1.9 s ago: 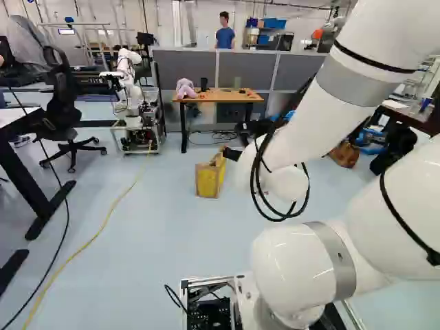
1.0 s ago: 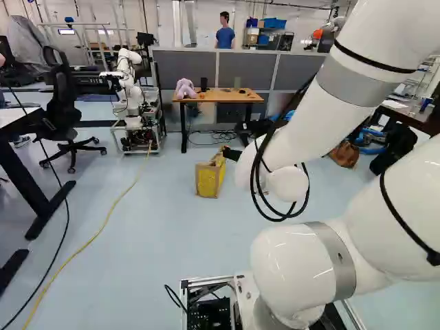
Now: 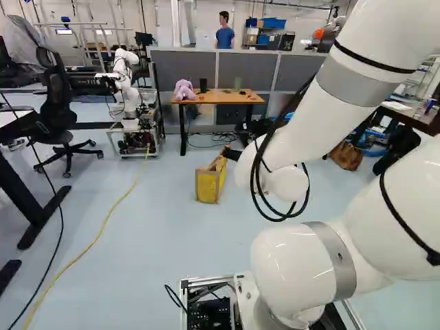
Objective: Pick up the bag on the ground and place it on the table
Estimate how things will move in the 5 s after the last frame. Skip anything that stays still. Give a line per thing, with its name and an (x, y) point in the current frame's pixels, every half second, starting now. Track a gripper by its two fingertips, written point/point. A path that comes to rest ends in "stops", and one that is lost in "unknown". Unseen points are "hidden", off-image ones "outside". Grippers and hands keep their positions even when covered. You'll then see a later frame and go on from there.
burlap tote bag with yellow lemon print: (210, 179) (211, 187) (212, 194) (212, 203) (213, 214) (213, 223) (214, 230) (214, 235) stops
robot's right gripper: (228, 149)/(258, 148) (228, 149)/(258, 148) (228, 149)/(258, 148) (228, 149)/(258, 148) (228, 149)/(258, 148) (228, 149)/(258, 148) (228, 148)/(257, 147) (224, 146)/(252, 145) (221, 154)/(247, 153) (219, 164)/(245, 162) (220, 175)/(246, 173)

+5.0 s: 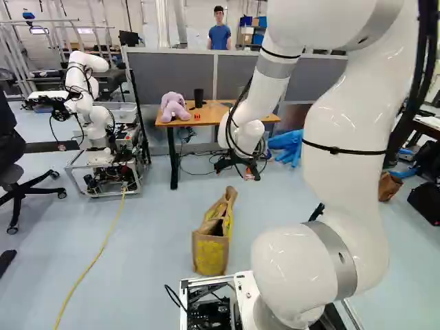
robot's right gripper: (220, 176)/(246, 174) (222, 187)/(247, 187) (222, 189)/(247, 189) (222, 194)/(246, 194) (221, 199)/(245, 199) (221, 203)/(244, 203) (220, 206)/(243, 206) (219, 209)/(241, 208) (217, 211)/(239, 210) (216, 213)/(236, 212) (214, 215)/(235, 214)

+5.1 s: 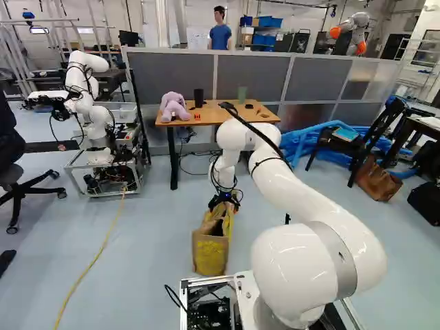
burlap tote bag with yellow lemon print: (214, 235) (214, 236) (214, 237) (213, 238) (216, 238) (220, 236) (219, 232) (220, 229) (221, 226) (221, 221) (222, 217)
robot's right gripper: (214, 216)/(234, 215) (213, 218)/(233, 217) (213, 222)/(232, 221) (219, 225)/(226, 225) (222, 224)/(223, 224) (222, 220)/(223, 220) (222, 217)/(223, 217) (223, 213)/(223, 213) (223, 210)/(224, 210) (223, 205)/(224, 205) (224, 202)/(225, 202)

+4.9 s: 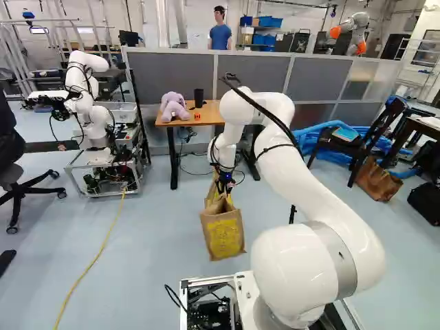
burlap tote bag with yellow lemon print: (221, 218) (223, 214) (223, 209) (223, 204) (223, 197) (223, 188) (223, 179) (222, 170) (222, 163) (223, 157) (223, 150)
robot's right gripper: (224, 203)/(224, 203) (224, 199)/(225, 199) (224, 193)/(225, 193) (224, 187)/(225, 187) (225, 180)/(225, 180) (224, 173)/(225, 173) (224, 164)/(225, 164) (224, 156)/(224, 156) (223, 148)/(224, 148) (224, 142)/(224, 142) (224, 135)/(225, 135)

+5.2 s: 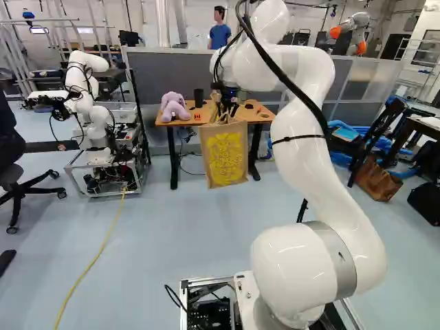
burlap tote bag with yellow lemon print: (223, 148) (225, 141) (227, 135) (229, 129) (232, 123) (234, 119) (234, 118) stops
robot's right gripper: (224, 133)/(225, 133) (224, 126)/(225, 126) (226, 121)/(227, 121) (227, 116)/(228, 116) (229, 109)/(230, 109) (231, 102)/(232, 102) stops

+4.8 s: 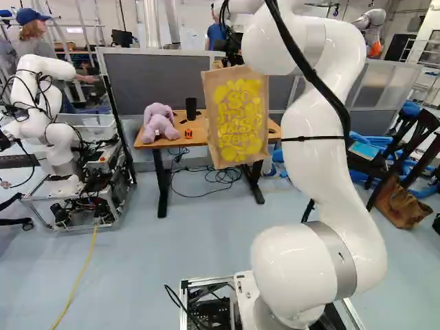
burlap tote bag with yellow lemon print: (236, 115) (235, 115) (236, 115) (235, 115) (234, 115) (232, 114) (220, 111) (215, 108) (217, 106) (220, 104) (223, 103)

